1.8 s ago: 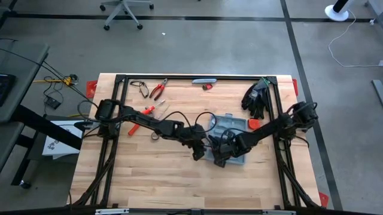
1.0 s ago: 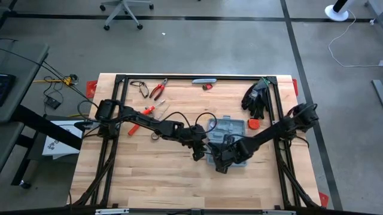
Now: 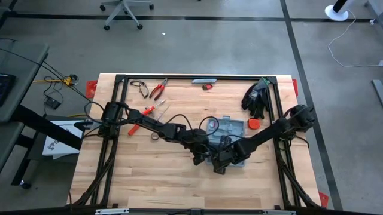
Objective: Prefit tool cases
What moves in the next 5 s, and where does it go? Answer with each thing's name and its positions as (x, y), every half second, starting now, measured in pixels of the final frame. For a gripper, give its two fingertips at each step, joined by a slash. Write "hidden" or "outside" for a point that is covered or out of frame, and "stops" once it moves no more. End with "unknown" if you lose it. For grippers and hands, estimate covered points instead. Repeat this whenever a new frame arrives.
robot's left gripper: (208, 152)/(209, 156) (207, 151)/(208, 156) (207, 154)/(207, 157) (207, 154)/(207, 154) (205, 158)/(205, 158) (206, 159)/(206, 159) (207, 160)/(207, 160) (210, 161)/(210, 161) (204, 161)/(204, 161) stops

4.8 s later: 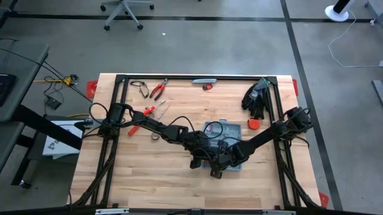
robot's left gripper: (205, 162)/(205, 162) (205, 160)/(205, 160) (205, 158)/(205, 159) (203, 155)/(203, 160) (203, 151)/(203, 156) (206, 152)/(206, 152) (207, 156)/(207, 156) stops
robot's right gripper: (210, 160)/(210, 157) (209, 160)/(210, 157) (209, 158)/(210, 155) (208, 156)/(209, 153) (209, 156)/(210, 154) (209, 156)/(210, 153) (209, 156)/(210, 153) (210, 157)/(211, 154) (212, 154)/(213, 152) (214, 158)/(214, 158) (218, 156)/(218, 155)

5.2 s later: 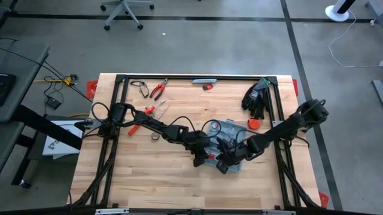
robot's left gripper: (205, 157)/(205, 157) (205, 157)/(205, 157) (205, 156)/(205, 156) (205, 155)/(205, 155) (209, 153)/(209, 153) (208, 152)/(208, 152) (212, 143)/(212, 143) (206, 147)/(206, 147) (206, 153)/(206, 153) (205, 154)/(205, 154) (199, 139)/(199, 139)
robot's right gripper: (217, 157)/(217, 157) (214, 158)/(214, 158) (213, 155)/(213, 155) (215, 155)/(215, 155) (215, 154)/(215, 154) (214, 152)/(214, 152) (214, 150)/(214, 150) (212, 152)/(212, 152) (211, 151)/(211, 151) (211, 151)/(211, 151) (217, 141)/(217, 141)

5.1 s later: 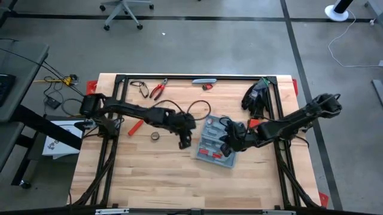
red-handled screwdriver: (153, 107) (151, 110) (151, 110) (151, 109) (153, 107) (159, 111) (178, 129) (198, 147) (213, 161) stops
robot's left gripper: (193, 133)/(193, 133) (174, 109)/(175, 110) (154, 99)/(157, 103) (147, 109)/(150, 113) (143, 115)/(146, 118) (149, 116)/(150, 117) (177, 133)/(178, 134) (196, 152)/(196, 154) (203, 159)/(202, 162) (205, 159)/(204, 161) (205, 157)/(204, 160)
robot's right gripper: (220, 138)/(220, 138) (231, 142)/(231, 142) (238, 143)/(238, 143) (239, 143)/(239, 143) (239, 141)/(239, 141) (240, 140)/(240, 140) (239, 137)/(239, 137) (239, 137)/(239, 137) (239, 137)/(239, 137) (235, 142)/(235, 142) (235, 142)/(235, 142)

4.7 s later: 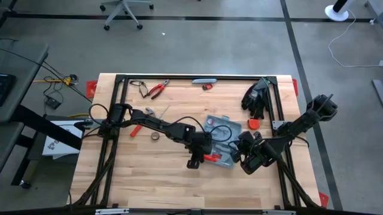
grey-blue tool case: (218, 142) (217, 142) (217, 142) (217, 142) (217, 142) (216, 143) (217, 142) (217, 142) (217, 142) (210, 142) (204, 142)
red-handled screwdriver: (214, 160) (210, 159) (211, 158) (211, 160) (210, 160) (208, 162) (209, 159) (209, 159) (209, 158) (204, 160) (199, 162)
robot's left gripper: (205, 157)/(204, 160) (202, 156)/(202, 159) (200, 155)/(199, 158) (198, 155)/(197, 158) (200, 148)/(199, 155) (198, 150)/(198, 153) (196, 151)/(196, 154) (199, 151)/(199, 154) (203, 140)/(203, 142) (199, 142)/(199, 145) (186, 151)/(186, 154)
robot's right gripper: (235, 142)/(235, 142) (233, 144)/(233, 144) (220, 155)/(220, 155) (217, 157)/(217, 157) (212, 158)/(212, 158) (209, 161)/(209, 161) (210, 156)/(210, 156) (211, 161)/(211, 161) (224, 153)/(224, 153) (224, 155)/(224, 155) (215, 153)/(215, 153)

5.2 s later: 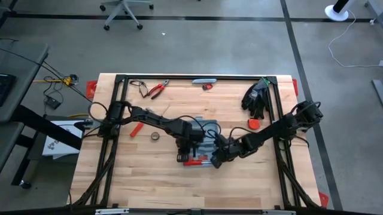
red-handled hammer: (142, 122) (142, 122) (142, 122) (142, 122) (142, 122) (142, 122) (142, 122) (142, 122) (142, 122) (148, 120) (155, 117)
robot's left gripper: (187, 149)/(186, 152) (185, 138)/(185, 141) (180, 110)/(182, 112) (179, 93)/(181, 94) (179, 88)/(180, 90) (169, 88)/(171, 89) (151, 106)/(154, 108) (141, 117)/(147, 120) (136, 125)/(143, 128) (140, 126)/(142, 127) (150, 118)/(152, 119)
robot's right gripper: (213, 153)/(213, 153) (212, 150)/(212, 150) (225, 119)/(225, 119) (237, 91)/(237, 91) (235, 94)/(235, 94) (236, 100)/(236, 100) (236, 107)/(236, 107) (238, 108)/(238, 108) stops

